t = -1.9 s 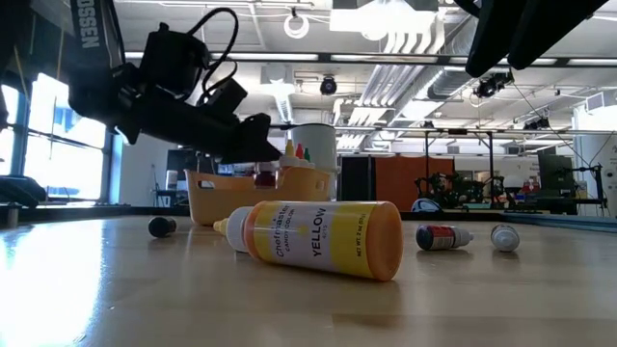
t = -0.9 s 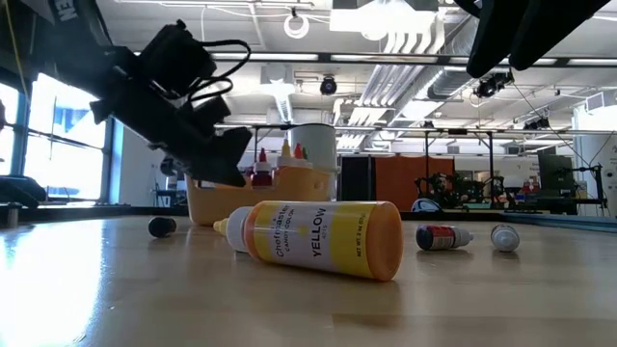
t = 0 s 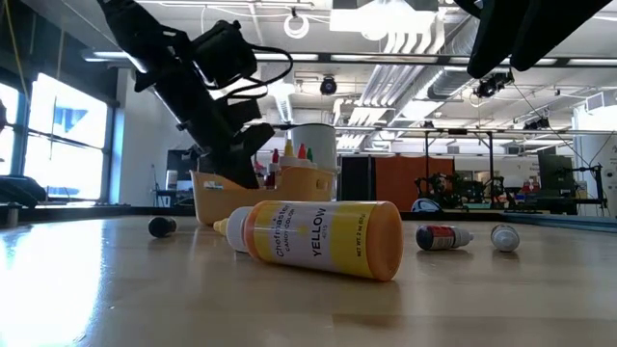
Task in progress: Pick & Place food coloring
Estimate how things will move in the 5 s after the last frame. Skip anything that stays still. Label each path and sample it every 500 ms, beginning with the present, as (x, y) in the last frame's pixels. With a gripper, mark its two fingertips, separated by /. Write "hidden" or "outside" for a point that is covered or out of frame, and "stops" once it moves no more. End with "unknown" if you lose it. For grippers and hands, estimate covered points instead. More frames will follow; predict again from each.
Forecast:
orange plastic basket: (263, 197) (263, 197) (273, 198) stops
large dark red squeeze bottle: (273, 186) (273, 186) (286, 186) (291, 186) (291, 186) (291, 186) (295, 186) (297, 186) (298, 186) (299, 186) hidden
robot's left gripper: (254, 188)/(254, 188) (255, 197)/(255, 197) (267, 199)/(267, 199) (275, 193)/(275, 193) (268, 197)/(268, 197) (271, 187)/(271, 187) (277, 203)/(277, 203) (288, 197)/(288, 197) (281, 196)/(281, 196) (267, 91)/(267, 91) (207, 61)/(207, 61)
robot's right gripper: (515, 64)/(475, 71) (515, 62)/(474, 70) (515, 62)/(475, 70) (511, 62)/(472, 70) (509, 64)/(471, 71) (493, 67)/(461, 70) (503, 66)/(468, 71) (503, 66)/(467, 71) (509, 66)/(471, 72) (460, 13)/(432, 31) outside/(290, 42)

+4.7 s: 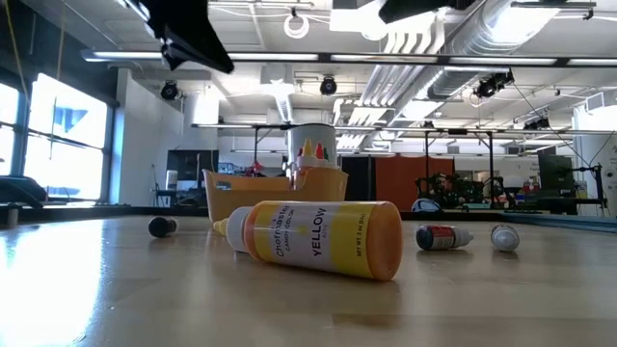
large yellow Chefmaster bottle: (314, 239) (314, 239) (314, 239) (335, 239) (371, 234) (389, 232) stops
robot's left gripper: (235, 72)/(235, 72) (192, 56)/(192, 56) (189, 53)/(189, 53) (189, 54)/(189, 54) (189, 54)/(189, 54) (189, 54)/(189, 54) (189, 54)/(189, 54) (188, 55)/(188, 55) (186, 58)/(186, 58) (184, 58)/(184, 58) (156, 61)/(156, 61)
robot's right gripper: outside/(380, 15) (258, 52)/(267, 94) (241, 160)/(260, 180) (253, 231)/(271, 238) (279, 245)/(289, 247) (274, 243)/(281, 245) (291, 248)/(295, 249) (268, 240)/(271, 240) (271, 239)/(274, 237) (280, 241)/(283, 239) (284, 240)/(286, 238)

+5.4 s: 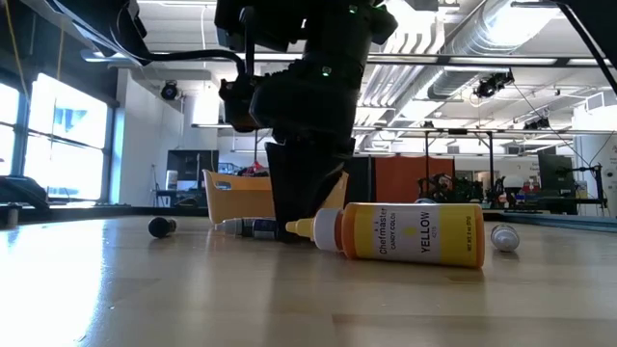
large yellow Chefmaster bottle: (391, 233) (391, 233) (391, 233) (391, 233) (395, 233) (404, 233) (414, 233) (427, 232) (425, 230) (326, 182) (246, 145)
robot's left gripper: (152, 61)/(152, 61) (152, 61)/(152, 61) (153, 60)/(153, 60) (153, 60)/(153, 60) (153, 60)/(153, 60) (153, 59)/(153, 59) (154, 58)/(154, 58) (159, 51)/(159, 51) stops
robot's right gripper: (287, 241)/(290, 240) (294, 236)/(300, 234) (321, 195)/(332, 203) (317, 186)/(333, 198) (319, 199)/(334, 209) (319, 223)/(333, 227) (333, 244)/(342, 244) (345, 247)/(352, 246) (345, 247)/(351, 245) (244, 116)/(252, 122) (221, 108)/(230, 110)

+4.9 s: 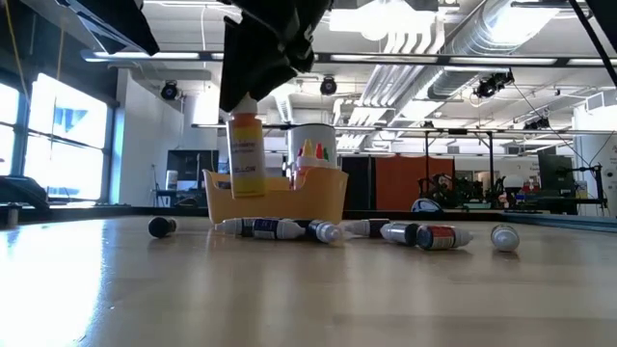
large yellow Chefmaster bottle: (246, 144) (247, 148) (270, 165) (281, 178) (285, 185) (293, 187) stops
small green-label bottle: (403, 233) (430, 233) (422, 233) stops
robot's left gripper: (160, 51)/(160, 51) (162, 50)/(162, 50) (162, 51)/(162, 51) (162, 51)/(162, 51) (162, 51)/(162, 51) (162, 51)/(162, 51) (162, 51)/(162, 51) (166, 51)/(166, 51) (166, 51)/(166, 51) (166, 54)/(166, 54) (205, 51)/(205, 51)
robot's right gripper: (225, 107)/(233, 109) (231, 120)/(239, 119) (255, 141)/(263, 141) (264, 154)/(272, 153) (270, 166)/(277, 164) (282, 170)/(289, 168) (288, 173)/(294, 169) (289, 168)/(295, 162) (280, 138)/(285, 134) (317, 79)/(315, 88) (536, 186)/(508, 184)

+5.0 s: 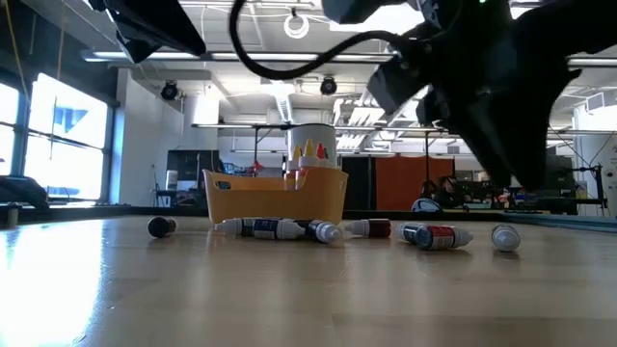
small dark bottle with white cap: (505, 238) (505, 238) (505, 238) (505, 238) (504, 238) (504, 238) (515, 240) (480, 211) (333, 67) (284, 120) hidden
robot's left gripper: (205, 51)/(205, 51) (222, 74)/(222, 74) (189, 148)/(194, 145) (171, 200)/(185, 198) (157, 212)/(172, 210) (152, 215)/(168, 214) (156, 214)/(172, 213) (168, 210)/(183, 209) (171, 203)/(183, 202) (176, 189)/(186, 188) (158, 182)/(167, 183)
robot's right gripper: (536, 186)/(508, 184) (545, 186)/(510, 184) (499, 130)/(466, 143) (524, 191)/(482, 190) (528, 255)/(482, 244) (522, 267)/(479, 254) (510, 267)/(495, 264) (468, 218)/(455, 217) (310, 58)/(309, 61) (266, 111)/(268, 113) (254, 170)/(257, 170)

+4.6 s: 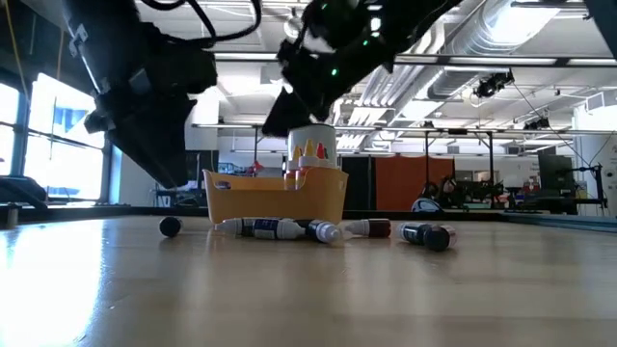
small red-label bottle: (441, 238) (441, 238) (441, 238) (441, 238) (447, 238) (439, 237) (423, 237) (417, 236) (417, 237) (417, 237) (283, 135)
robot's left gripper: (174, 185)/(184, 184) (154, 182)/(162, 183) (149, 182)/(157, 184) (143, 181)/(151, 184) (146, 179)/(154, 181) (153, 179)/(161, 180) (156, 178)/(165, 179) (153, 180)/(162, 181) (152, 180)/(161, 181) (152, 180)/(161, 181) (143, 142)/(150, 141)
robot's right gripper: (260, 131)/(262, 132) (253, 167)/(256, 166) (281, 132)/(280, 130) (369, 137)/(357, 137) (487, 231)/(452, 223) (486, 246)/(448, 234) (444, 235)/(424, 226) (417, 235)/(409, 228) (423, 262)/(414, 255) (412, 254)/(407, 252) (248, 111)/(251, 113)

